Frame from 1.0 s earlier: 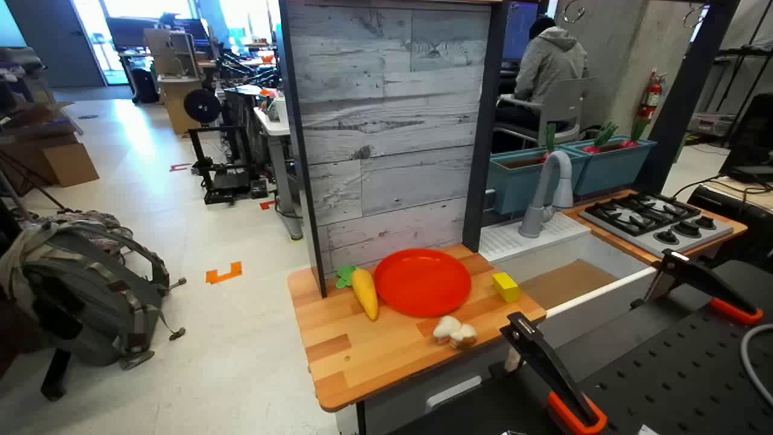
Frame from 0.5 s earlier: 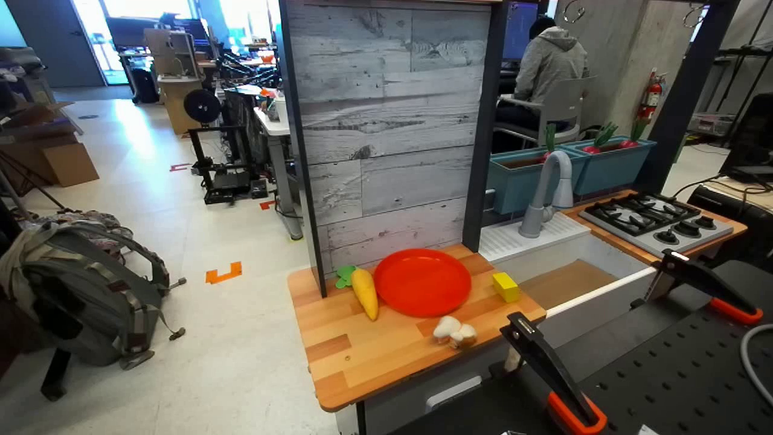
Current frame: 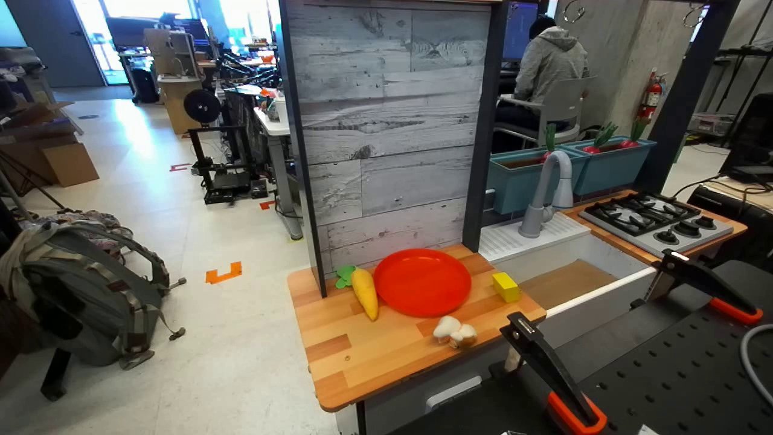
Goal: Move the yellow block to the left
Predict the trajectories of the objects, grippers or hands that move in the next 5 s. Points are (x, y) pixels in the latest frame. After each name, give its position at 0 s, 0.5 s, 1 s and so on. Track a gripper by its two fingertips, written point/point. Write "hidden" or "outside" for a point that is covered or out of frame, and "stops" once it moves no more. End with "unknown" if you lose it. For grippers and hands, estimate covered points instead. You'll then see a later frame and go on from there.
gripper: outside outside (631, 44)/(554, 51) (631, 144)/(565, 163) (615, 198)/(555, 213) (579, 242)/(525, 255) (559, 263)/(510, 278) (552, 277)/(505, 292) (547, 276)/(501, 292) (540, 280)/(504, 293) (526, 287)/(510, 293)

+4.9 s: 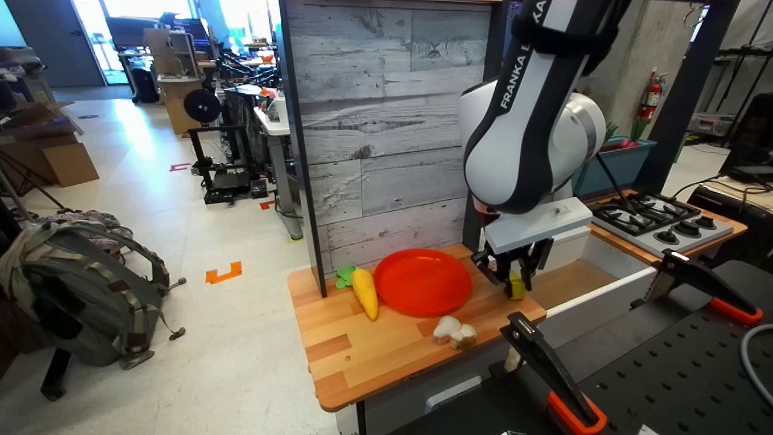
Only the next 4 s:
yellow block: (515, 284) (512, 280) (499, 261) (467, 251) (423, 271) (394, 298) (386, 315) (388, 320) (389, 323)
gripper: (526, 287)/(510, 293) (524, 285)/(509, 291) (515, 263)/(499, 269) (481, 246)/(465, 253) (431, 272)/(414, 281) (404, 298)/(387, 309) (401, 315)/(385, 327) (402, 307)/(372, 329) (393, 281)/(346, 312)

